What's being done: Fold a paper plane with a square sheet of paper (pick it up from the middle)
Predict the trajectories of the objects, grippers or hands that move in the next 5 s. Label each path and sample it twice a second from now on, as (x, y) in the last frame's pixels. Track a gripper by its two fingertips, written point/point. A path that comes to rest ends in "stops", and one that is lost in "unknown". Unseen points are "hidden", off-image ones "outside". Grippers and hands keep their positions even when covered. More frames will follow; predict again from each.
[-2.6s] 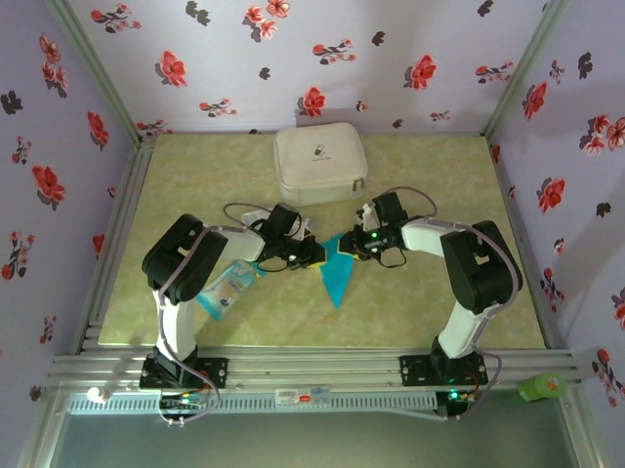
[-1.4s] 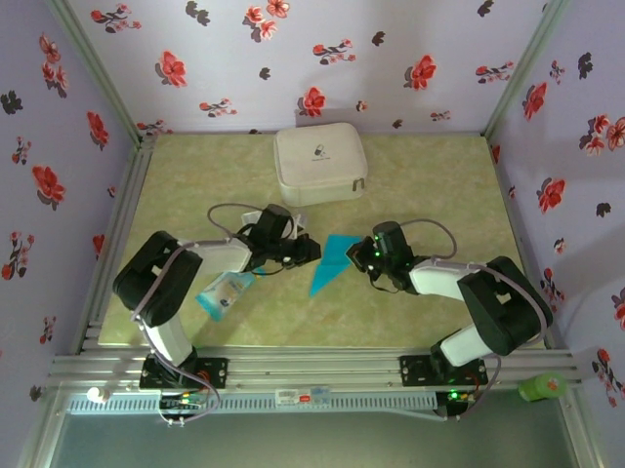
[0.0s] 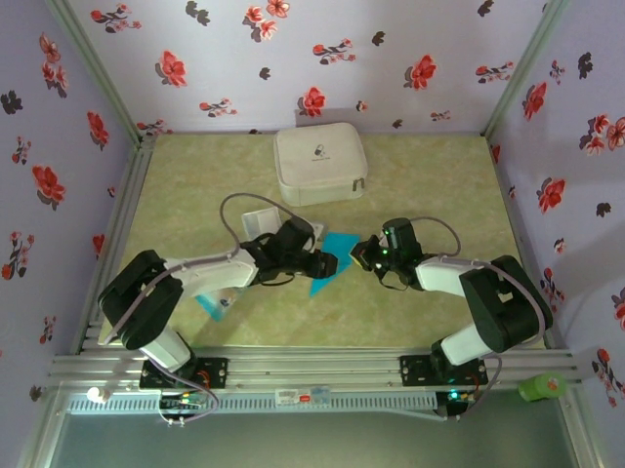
robot's left gripper: (323, 262)/(335, 265) (321, 274)/(337, 285) (318, 274)/(332, 285) (318, 277)/(327, 284) (320, 278)/(324, 282) stops
robot's right gripper: (352, 253)/(352, 253) (351, 251)/(351, 251) (350, 252)/(350, 252) (350, 252)/(350, 252) (350, 252)/(350, 252) (352, 251)/(355, 255) (368, 240)/(375, 248) (369, 243)/(376, 250) (354, 255)/(357, 258) (332, 257)/(332, 257) (324, 254)/(324, 254)

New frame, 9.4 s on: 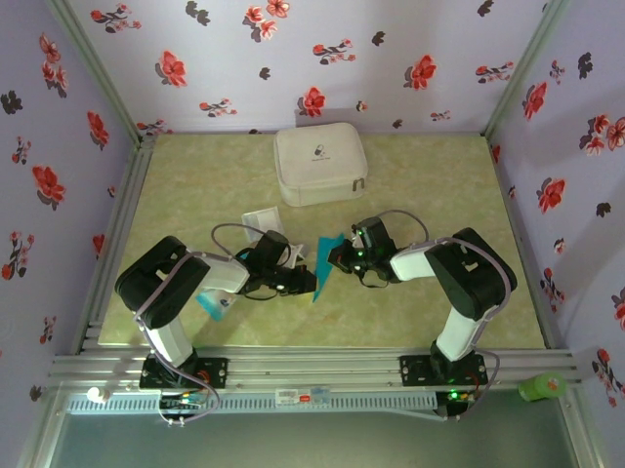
robot's left gripper: (318, 288)/(319, 288) (316, 293)/(318, 292) (315, 295)/(316, 295) (313, 298)/(314, 297) (310, 302)/(312, 301) (313, 283)/(316, 283) (332, 277)/(334, 276) (329, 289)/(331, 289) (324, 294)/(327, 294) (314, 307)/(316, 307) (323, 276)/(325, 276)

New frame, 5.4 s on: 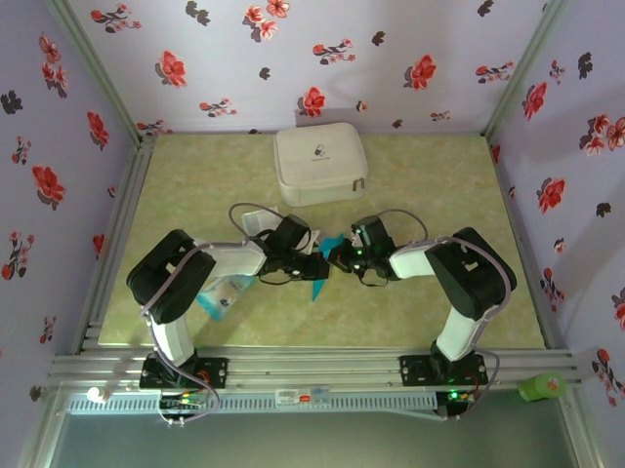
robot's left gripper: (329, 275)/(330, 275) (324, 281)/(325, 281) stops
robot's right gripper: (329, 260)/(329, 260) (331, 260)/(331, 260) (331, 254)/(331, 254) (321, 257)/(322, 257) (329, 257)/(329, 257) (337, 249)/(337, 249) (354, 238)/(354, 238) (343, 237)/(344, 237) (331, 256)/(331, 256) (350, 240)/(350, 240) (337, 239)/(338, 239)

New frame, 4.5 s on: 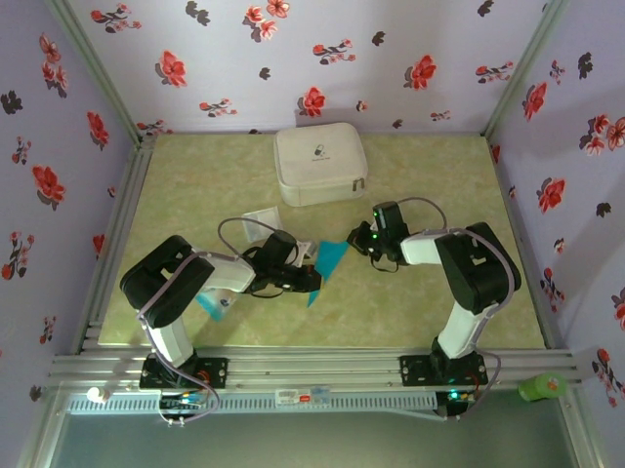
robot's left gripper: (323, 285)/(323, 285) (323, 285)/(323, 285) (320, 288)/(320, 288) (332, 277)/(333, 276) (319, 297)/(321, 297) (301, 305)/(301, 305) (300, 275)/(305, 274) (305, 276)/(312, 275) (309, 277)/(316, 275) (313, 278)/(320, 277) (319, 275)/(321, 275)
robot's right gripper: (350, 239)/(351, 240) (336, 241)/(336, 242) (336, 257)/(336, 257) (337, 256)/(337, 256) (338, 257)/(338, 257) (337, 256)/(338, 256) (336, 251)/(337, 252) (355, 252)/(357, 253) (357, 257)/(359, 259) stops

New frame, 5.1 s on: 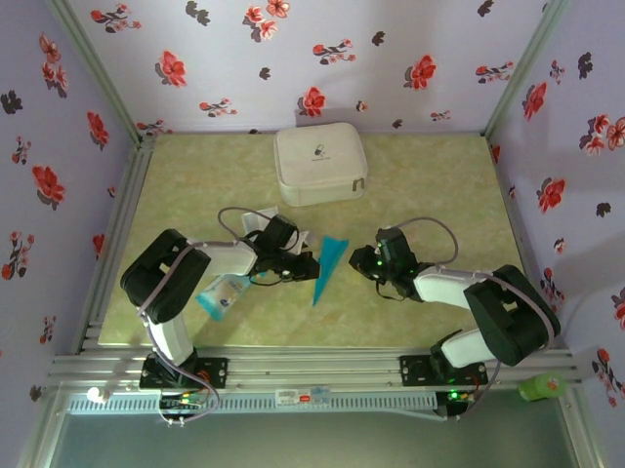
blue folded paper: (329, 260) (316, 257) (307, 256) stops
robot's left gripper: (320, 275)/(321, 275) (308, 267)/(308, 267) (302, 270)/(302, 270) (303, 272)/(306, 273) (304, 275)/(309, 275) (304, 274)/(310, 274) (303, 272)/(312, 273) (303, 274)/(309, 274) stops
robot's right gripper: (352, 259)/(355, 261) (333, 242)/(341, 248) (318, 256)/(326, 262) (320, 264)/(321, 264) stops

